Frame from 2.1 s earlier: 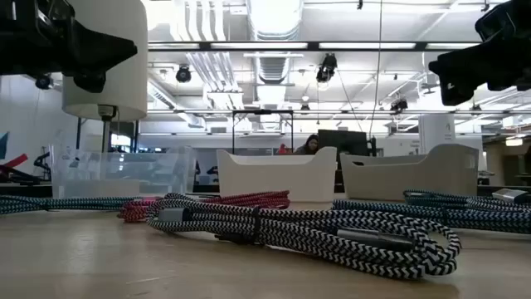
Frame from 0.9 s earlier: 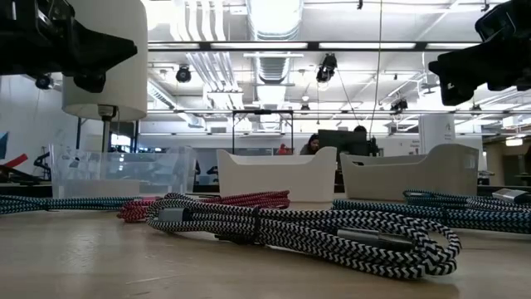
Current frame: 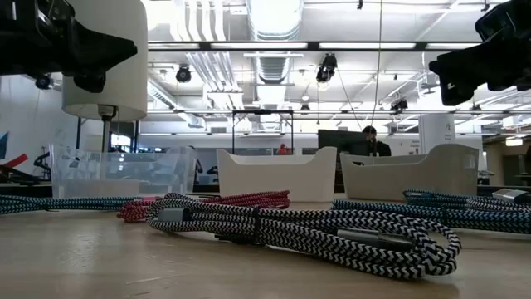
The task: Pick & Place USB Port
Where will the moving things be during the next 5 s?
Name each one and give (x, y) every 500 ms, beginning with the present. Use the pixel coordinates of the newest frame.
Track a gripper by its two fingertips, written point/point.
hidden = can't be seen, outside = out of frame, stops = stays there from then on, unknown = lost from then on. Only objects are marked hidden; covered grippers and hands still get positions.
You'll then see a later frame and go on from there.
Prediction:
robot's left gripper: (137, 61)/(135, 57) (137, 60)/(135, 57) (137, 60)/(135, 57) (137, 60)/(135, 57) (137, 57)/(135, 52) (145, 19)/(141, 9) (173, 9)/outside (176, 52)/(171, 38) (158, 115)/(155, 103) (185, 164)/(184, 157) (181, 208)/(180, 209)
robot's right gripper: (437, 63)/(431, 67) (438, 63)/(431, 68) (437, 63)/(431, 67) (437, 60)/(430, 65) (435, 50)/(430, 54) (431, 17)/(422, 26) (398, 14)/(388, 26) (377, 42)/(367, 52) (375, 51)/(365, 60) stops

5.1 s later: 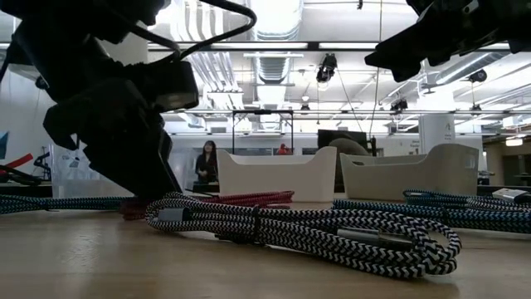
red braided USB cable: (207, 205) (200, 174) (170, 122) (129, 112) (115, 140) (123, 169) (121, 174) (119, 178) (117, 182) (115, 185) (114, 186)
robot's left gripper: (179, 213)/(178, 215) (193, 175)/(193, 174) (150, 112)/(150, 113) (105, 89)/(104, 90) (107, 139)/(106, 141) (109, 163)/(109, 164) (110, 170)/(109, 173) (114, 175)/(113, 180) (159, 125)/(159, 126) (172, 87)/(168, 85) (67, 32)/(35, 11)
robot's right gripper: (375, 52)/(365, 61) (375, 53)/(365, 62) (373, 61)/(364, 70) stops

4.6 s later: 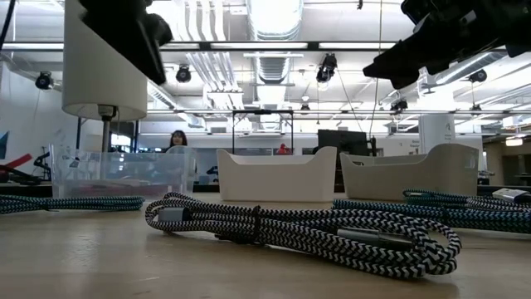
red braided USB cable: hidden hidden hidden hidden hidden (47, 129) (141, 93) (130, 120) (112, 154) (113, 171) (116, 184)
robot's left gripper: (162, 78)/(156, 74) (27, 27)/outside outside outside outside (73, 95)/(68, 95) (153, 90)/(152, 90) (148, 113)/(148, 113) (124, 157)/(123, 158) (134, 173)/(134, 173) (125, 183)/(124, 184)
robot's right gripper: (373, 65)/(364, 73) (373, 65)/(364, 73) (373, 65)/(364, 74) (373, 65)/(364, 74) (373, 65)/(364, 73) (373, 65)/(364, 73) (373, 65)/(364, 73) (373, 65)/(364, 73) (377, 76)/(368, 83) stops

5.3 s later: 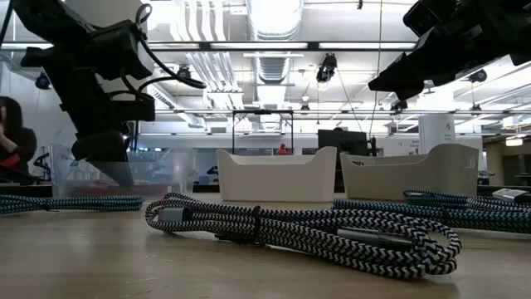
robot's left gripper: (128, 181)/(128, 184) (143, 168)/(144, 171) (186, 120)/(189, 121) (210, 96)/(214, 95) (208, 102)/(212, 101) (206, 107)/(210, 106) (206, 107)/(210, 106) (206, 107)/(210, 105) (206, 107)/(211, 105) (210, 103)/(215, 101) (251, 64)/(254, 56)
robot's right gripper: (379, 80)/(369, 87) (378, 78)/(369, 87) (383, 74)/(375, 87) (418, 57)/(407, 74) outside outside outside outside outside outside (396, 46)/(396, 47)

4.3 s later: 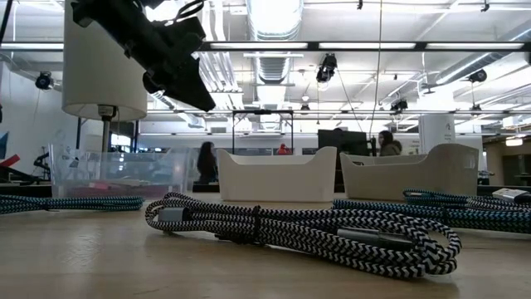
red braided USB cable: hidden hidden hidden (343, 61) (332, 58) (328, 49) (324, 43) (321, 48) (318, 61) (298, 78) (210, 88)
robot's left gripper: (207, 107)/(211, 105) (238, 71)/(242, 64) (276, 80)/(280, 72) (316, 62)/(320, 54) (316, 63)/(320, 55) (319, 55)/(323, 47) (320, 53)/(323, 48) (320, 61)/(320, 60) (320, 62)/(320, 61) (302, 90)/(302, 89) (209, 87)/(209, 86)
robot's right gripper: outside (409, 42)/(409, 42) (373, 46)/(373, 46) (335, 47)/(336, 48) (328, 44)/(328, 45) (326, 40)/(326, 41) (320, 27)/(320, 28) (318, 41)/(318, 41) (316, 44)/(317, 49) (329, 66)/(330, 71) (332, 70)/(332, 75)

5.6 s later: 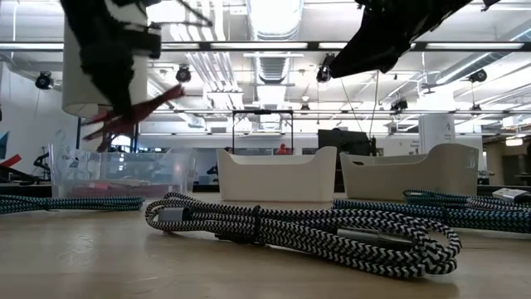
red braided USB cable: (133, 116) (111, 158) (108, 181) stops
teal braided USB cable: (470, 201) (470, 201) (470, 201) (470, 201) (470, 201) (472, 201) (481, 201) (491, 201) (491, 201) (481, 197) (456, 178)
clear plastic bin: (123, 173) (112, 173) stops
robot's left gripper: (129, 118)/(129, 118) (108, 162)/(108, 162) (108, 174)/(109, 176) (133, 153)/(135, 155) (176, 107)/(179, 106) (176, 117)/(178, 117) (174, 121)/(177, 121) (175, 121)/(178, 120) stops
robot's right gripper: (332, 70)/(332, 75) (332, 70)/(332, 74) (331, 69)/(332, 74) (331, 69)/(332, 73) (343, 77)/(341, 86) (401, 165)/(400, 166) (427, 201)/(422, 196) (463, 154)/(462, 152) (514, 198)/(515, 195) (521, 213)/(520, 211) (485, 184)/(484, 184)

